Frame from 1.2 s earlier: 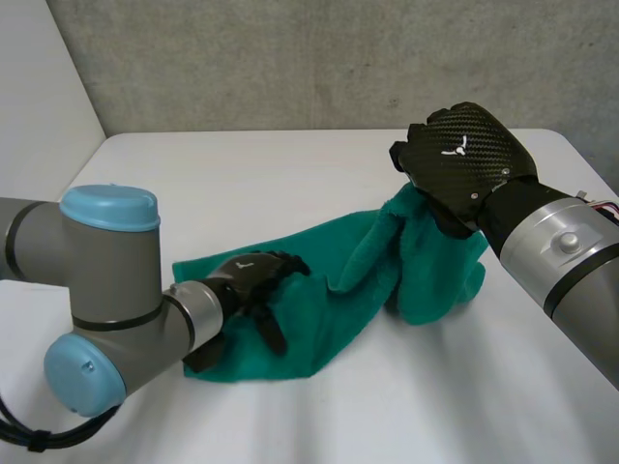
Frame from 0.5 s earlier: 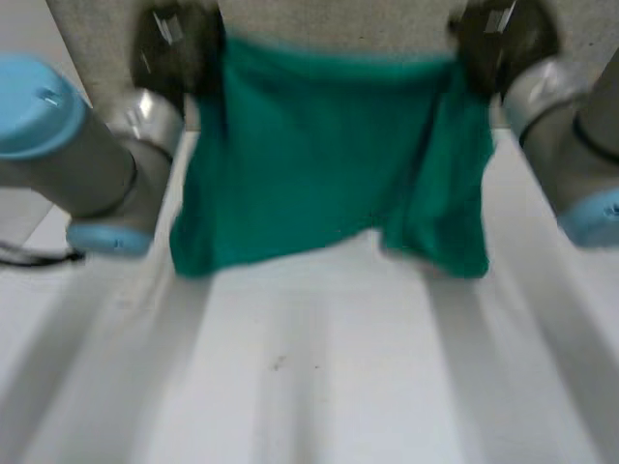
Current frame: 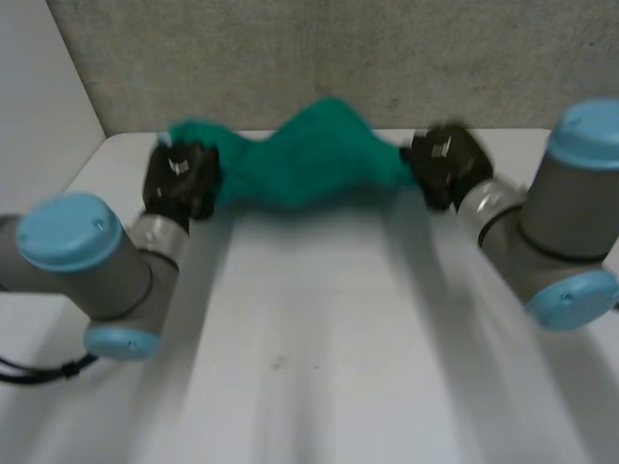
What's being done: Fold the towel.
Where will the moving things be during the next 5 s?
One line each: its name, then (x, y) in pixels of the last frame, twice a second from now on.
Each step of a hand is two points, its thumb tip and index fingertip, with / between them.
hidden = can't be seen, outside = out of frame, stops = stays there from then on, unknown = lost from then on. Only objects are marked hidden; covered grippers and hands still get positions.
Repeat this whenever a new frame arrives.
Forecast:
green towel: (295, 160) (324, 220) (324, 221) (324, 222) (319, 218) (323, 228) (329, 240) (329, 241) (330, 239) (334, 228) (339, 250)
left hand: (203, 213)/(215, 184) (211, 304)/(226, 222) (208, 305)/(223, 224) (205, 307)/(220, 226) (207, 314)/(222, 231) (184, 317)/(208, 233) (161, 320)/(191, 239) (163, 324)/(182, 254) (167, 304)/(184, 251) (155, 251)/(163, 232) (162, 249)/(172, 228)
right hand: (428, 196)/(409, 164) (446, 290)/(429, 247) (458, 285)/(437, 240) (467, 280)/(443, 234) (464, 248)/(450, 223) (493, 248)/(483, 229) (523, 257)/(514, 239) (523, 262)/(512, 242) (522, 262)/(512, 243) (524, 253)/(515, 234) (521, 255)/(506, 233)

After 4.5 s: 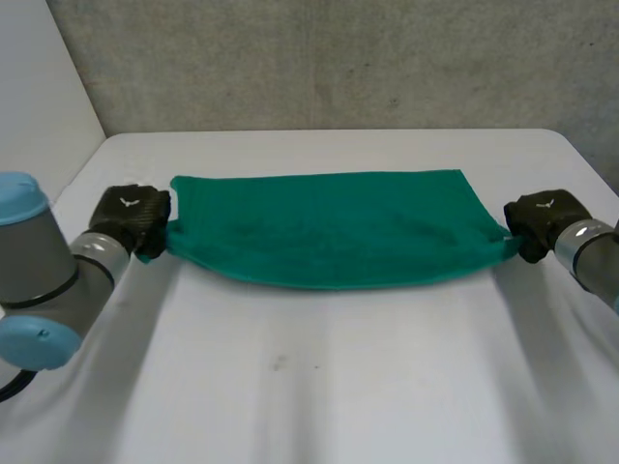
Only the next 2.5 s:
green towel: (334, 228) (339, 250) (344, 272) (347, 267) stops
left hand: (155, 251)/(163, 232) (162, 249)/(172, 228) (170, 247)/(181, 224) (184, 248)/(200, 198) (179, 248)/(195, 183) (167, 289)/(188, 216)
right hand: (524, 253)/(515, 234) (521, 255)/(506, 233) (517, 256)/(498, 232) (492, 255)/(470, 211) (500, 249)/(482, 188) (521, 283)/(512, 247)

